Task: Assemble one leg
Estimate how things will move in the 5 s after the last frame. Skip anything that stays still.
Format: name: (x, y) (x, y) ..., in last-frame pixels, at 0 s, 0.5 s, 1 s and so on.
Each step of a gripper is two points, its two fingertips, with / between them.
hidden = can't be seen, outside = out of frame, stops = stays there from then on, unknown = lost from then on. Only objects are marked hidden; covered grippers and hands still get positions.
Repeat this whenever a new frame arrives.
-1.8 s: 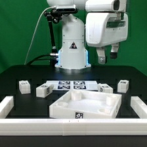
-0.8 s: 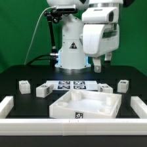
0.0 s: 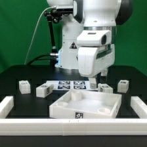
white square tabletop: (86, 105) (86, 105) (86, 105) (83, 105) (83, 105) (85, 106) (89, 107) (96, 107) (102, 108) (106, 108) (110, 109)
gripper: (95, 88)/(103, 83) (93, 99)/(100, 92) (91, 103)/(99, 96) (94, 101)/(96, 99) (95, 100)/(95, 99) (93, 100)/(93, 100) (92, 100)/(92, 100) (96, 101)/(96, 101) (103, 102)/(102, 101) (103, 102)/(103, 101) (104, 104)/(102, 99)

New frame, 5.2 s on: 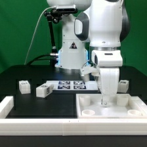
gripper: (105, 105)/(101, 98) (106, 102)/(102, 95) (108, 82)/(107, 78) (101, 82)/(110, 79) (101, 82)/(119, 80) (101, 81)/(121, 81) (108, 80)/(127, 80) (112, 79)/(131, 79) (110, 78)/(128, 79) (111, 78)/(129, 80) (114, 83)/(131, 85)

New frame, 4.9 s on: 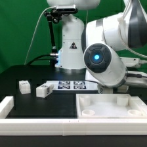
white table leg with markers: (123, 86) (123, 86) (122, 86) (119, 75) (117, 70) (113, 78) (115, 71) (119, 73) (121, 71) (133, 78) (135, 84)
gripper: (113, 82)/(131, 84) (114, 85)/(131, 86) (118, 85)/(126, 86) (116, 81)/(124, 82) (113, 69)/(122, 69) (110, 77)/(118, 77) (110, 66)/(120, 65) (113, 68)/(124, 67) (116, 66)/(126, 65) (127, 73)/(138, 71) (133, 81)/(146, 79)

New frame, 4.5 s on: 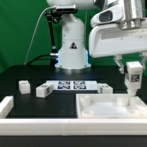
white table leg with markers: (133, 78) (135, 84) (136, 90) (137, 96) (137, 99) (136, 99) (135, 99) stops
gripper: (127, 73)/(138, 71) (133, 81)/(146, 79) (131, 85)/(143, 84) (129, 89)/(141, 88) (129, 94)/(141, 92) (128, 94)/(140, 93) (121, 95)/(146, 92) (121, 94)/outside (124, 98)/outside (122, 98)/outside (129, 97)/(141, 96)

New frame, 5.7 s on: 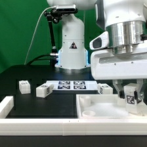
white table leg with markers: (133, 100) (135, 101) (136, 101) (137, 101) (137, 101) (134, 101) (133, 102) (134, 102) (135, 102) stops
gripper: (125, 98)/(136, 99) (127, 97)/(133, 99) (120, 97)/(140, 99) (122, 98)/outside (120, 100)/outside (127, 100)/(139, 99) (129, 100)/(141, 102) (135, 101)/(142, 104) (131, 99)/(145, 104) (121, 100)/(146, 103) (121, 100)/outside

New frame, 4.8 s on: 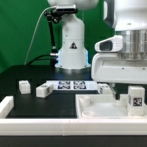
gripper: (120, 100)/outside (121, 99)/outside (128, 100)/(140, 99) (132, 100)/(144, 102) (135, 99)/(142, 103) (132, 98)/(145, 105) (124, 99)/outside (121, 100)/outside (127, 98)/outside (132, 98)/(145, 98) (130, 98)/(143, 99)

